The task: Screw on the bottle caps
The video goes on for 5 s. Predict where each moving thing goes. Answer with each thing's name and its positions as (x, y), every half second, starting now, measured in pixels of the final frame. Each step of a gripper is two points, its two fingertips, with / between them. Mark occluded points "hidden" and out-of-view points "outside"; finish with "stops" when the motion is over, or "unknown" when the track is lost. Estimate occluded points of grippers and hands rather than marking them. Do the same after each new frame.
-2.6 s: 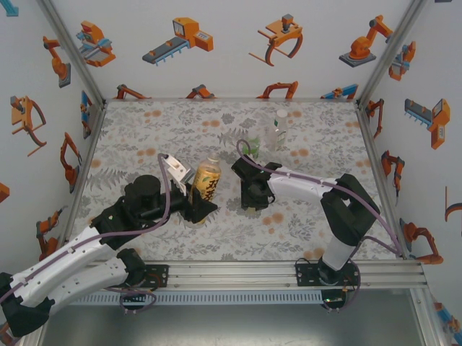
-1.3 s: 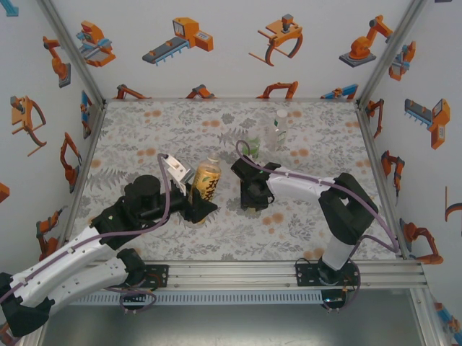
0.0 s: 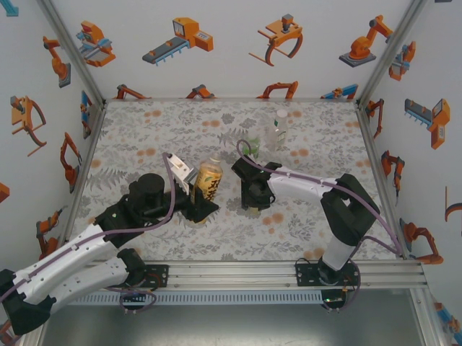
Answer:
robot's right gripper: (247, 197)/(258, 197) (247, 198)/(258, 198) (247, 199)/(258, 199) (248, 194)/(260, 194) (248, 196)/(261, 197) (248, 197)/(260, 197) (250, 199)/(258, 200) (245, 199)/(249, 200) (257, 194)/(266, 198) (247, 197)/(259, 197) (249, 200)/(260, 199)

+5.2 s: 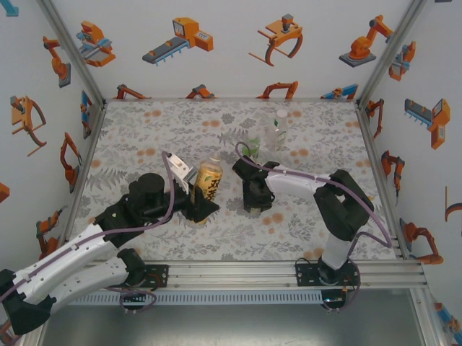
yellow-labelled bottle: (206, 189) (205, 192) (203, 195) (205, 200) (207, 206) (210, 210) (212, 210) (213, 210) (213, 211) stops
pale yellow bottle cap: (255, 211) (254, 208) (253, 205) (252, 204) (249, 203) (248, 204) (246, 203) (243, 201) (242, 203) (241, 206) (240, 208)
robot's left gripper: (209, 185)/(218, 194) (209, 185)/(218, 194) (206, 190)/(215, 199) (209, 203)/(214, 217) (210, 207)/(211, 224) (213, 207)/(214, 225) (216, 207)/(216, 224) (216, 208)/(217, 225) (216, 209)/(216, 226) (216, 211)/(216, 229) (219, 212)/(217, 230)
robot's right gripper: (249, 199)/(260, 199) (249, 197)/(258, 197) (249, 193)/(258, 193) (245, 179)/(253, 177) (242, 186)/(245, 179) (244, 202)/(244, 191) (242, 202)/(241, 191) (239, 200)/(238, 189) (237, 200)/(236, 190) (236, 205)/(234, 194) (239, 210)/(237, 198)

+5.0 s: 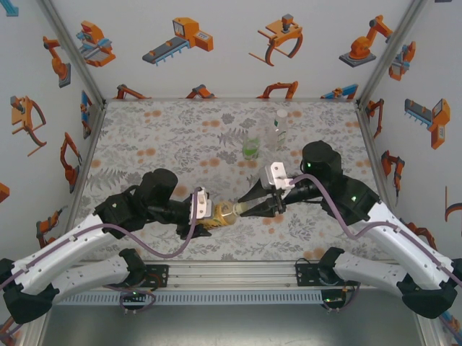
pale yellow bottle cap: (240, 208) (240, 210) (238, 203) (235, 197) (239, 199) (239, 205) (241, 206) (241, 207) (239, 207) (237, 206) (233, 204)
robot's left gripper: (219, 213)/(217, 230) (220, 215)/(219, 232) (218, 210)/(217, 227) (215, 203)/(217, 220) (218, 204)/(219, 221) (220, 209)/(220, 227) (222, 211)/(221, 229) (222, 212)/(221, 229) (221, 212)/(220, 230) (215, 209)/(216, 226) (212, 208)/(214, 224)
robot's right gripper: (240, 210)/(237, 198) (241, 213)/(238, 201) (235, 198)/(236, 187) (236, 177)/(241, 177) (233, 169)/(245, 167) (240, 194)/(243, 173) (243, 212)/(239, 192) (240, 213)/(236, 197) (239, 211)/(236, 199) (232, 189)/(236, 185) (235, 184)/(240, 189)

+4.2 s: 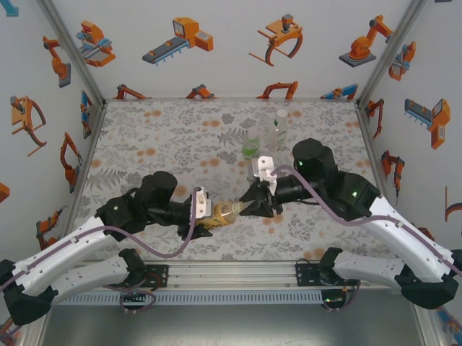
pale yellow bottle cap: (238, 208) (235, 205) (232, 203) (235, 199) (236, 202) (239, 206) (239, 207) (238, 208) (237, 208) (234, 204) (236, 197)
robot's left gripper: (219, 213)/(218, 230) (212, 209)/(214, 225) (212, 208)/(214, 224) (217, 205)/(218, 222) (218, 208)/(219, 225) (221, 212)/(220, 229) (221, 213)/(220, 230) (220, 214)/(220, 231) (220, 214)/(219, 231) (216, 212)/(216, 228) (215, 205)/(217, 221)
robot's right gripper: (236, 207)/(235, 196) (232, 185)/(238, 186) (235, 184)/(240, 189) (236, 176)/(247, 179) (244, 202)/(248, 181) (247, 215)/(241, 194) (241, 216)/(235, 199) (240, 217)/(234, 202) (238, 215)/(233, 204) (229, 197)/(231, 189) (238, 179)/(244, 182)

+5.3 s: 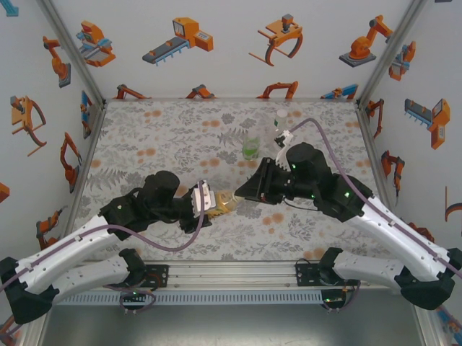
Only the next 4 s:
pale yellow bottle cap: (238, 195) (239, 196) (239, 201) (239, 206) (240, 207) (239, 206) (238, 202) stops
robot's left gripper: (216, 202)/(219, 219) (217, 202)/(219, 219) (218, 208)/(219, 224) (219, 212)/(219, 229) (220, 213)/(219, 230) (218, 212)/(218, 229) (218, 210)/(219, 226) (219, 208)/(220, 224) (220, 206)/(221, 222)
robot's right gripper: (242, 177)/(248, 181) (240, 183)/(247, 176) (242, 209)/(240, 187) (238, 211)/(234, 195) (237, 212)/(234, 199) (234, 200)/(236, 191) (241, 186)/(247, 189) (245, 186)/(250, 192) (243, 181)/(249, 189)

